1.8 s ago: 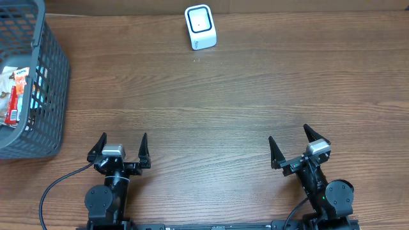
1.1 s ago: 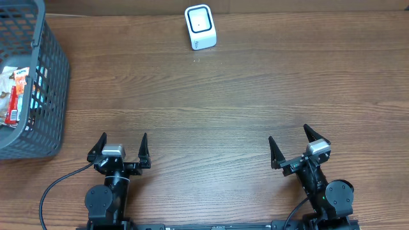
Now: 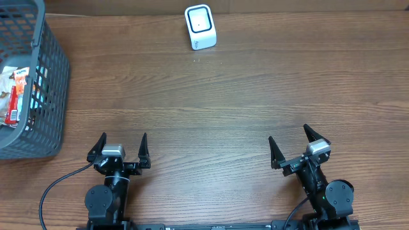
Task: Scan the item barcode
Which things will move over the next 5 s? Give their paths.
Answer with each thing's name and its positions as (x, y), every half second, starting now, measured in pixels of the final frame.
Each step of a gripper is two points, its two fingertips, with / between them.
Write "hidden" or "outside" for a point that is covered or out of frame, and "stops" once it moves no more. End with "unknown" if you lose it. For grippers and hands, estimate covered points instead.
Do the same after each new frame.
robot's left gripper: (107, 134)/(142, 135) (102, 133)/(138, 133) (56, 131)/(109, 129) outside/(22, 201) outside (10, 15)/(75, 18) (63, 22)/(110, 27) outside/(27, 41) outside/(12, 62) outside/(31, 76) (16, 92)/(45, 83)

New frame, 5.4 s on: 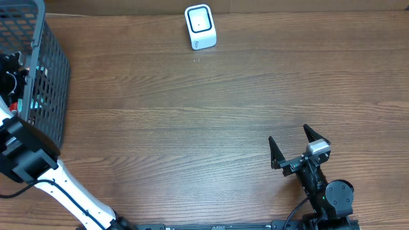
teal wipes packet: (29, 93) (29, 93) (27, 91) (20, 79) (12, 68) (18, 58) (75, 51) (125, 68) (156, 83) (174, 95) (192, 108)
small orange packet: hidden hidden hidden hidden hidden hidden (65, 38) (119, 51) hidden hidden hidden
robot's left gripper: (26, 97)/(53, 88) (33, 100)/(53, 93) (36, 98)/(49, 93) (28, 92)/(41, 86) outside (0, 59)/(22, 50) (71, 61)/(92, 56) (128, 75)/(149, 72) (154, 94)/(171, 90) (174, 115)/(189, 113) (183, 118)/(198, 116)

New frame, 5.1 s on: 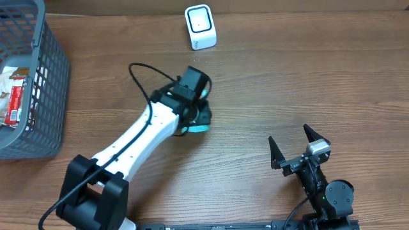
teal wipes packet: (196, 111) (222, 107) (240, 110) (250, 113) (258, 116) (258, 119) stops
robot's left gripper: (191, 118)/(205, 116) (213, 118)/(229, 117) (233, 119)/(249, 119) (250, 119)/(266, 120) (252, 121)/(267, 121) (251, 125)/(266, 125) (245, 127)/(275, 127) (248, 119)/(280, 120) (245, 115)/(278, 119) (249, 120)/(270, 123) (249, 120)/(272, 124)

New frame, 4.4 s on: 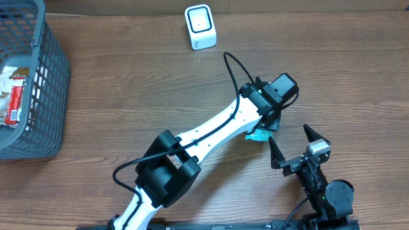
teal wipes packet: (259, 121) (259, 120) (259, 119) (246, 115) (234, 114) (229, 119) (229, 127) (228, 132) stops
robot's left gripper: (248, 120)/(270, 123) (249, 120)/(273, 124) (253, 119)/(269, 122) (249, 116)/(264, 118) (220, 109)/(236, 109) (219, 124)/(234, 124) (221, 131)/(236, 131) (215, 134)/(237, 134) (213, 126)/(234, 126) (212, 123)/(229, 123) (217, 115)/(232, 115)

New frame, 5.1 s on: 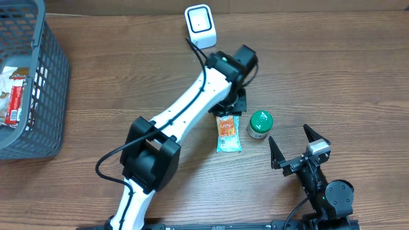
small orange packet: (226, 126) (226, 126) (226, 126) (226, 126) (226, 126) (226, 126) (226, 126) (226, 126) (226, 126) (225, 128) (216, 119)
robot's left gripper: (225, 115)/(234, 115) (234, 120)/(238, 120) (231, 122)/(234, 121) (229, 122)/(233, 122) (230, 124)/(234, 124) (228, 128)/(232, 128) (220, 129)/(228, 129) (222, 127)/(230, 127) (225, 125)/(231, 125) (223, 130)/(223, 130) (215, 126)/(215, 126)

